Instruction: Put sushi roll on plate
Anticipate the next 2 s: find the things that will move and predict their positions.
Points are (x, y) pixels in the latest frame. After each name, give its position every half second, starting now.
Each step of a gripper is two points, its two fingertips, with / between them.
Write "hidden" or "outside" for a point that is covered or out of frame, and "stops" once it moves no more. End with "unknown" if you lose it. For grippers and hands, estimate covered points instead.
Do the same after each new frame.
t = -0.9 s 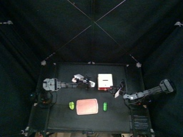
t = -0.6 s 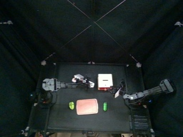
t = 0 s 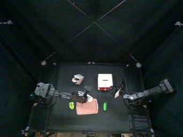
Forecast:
white slotted spatula: (86, 97) (87, 107) stops
left gripper: (90, 100)/(90, 98) (90, 109)/(91, 107) stops

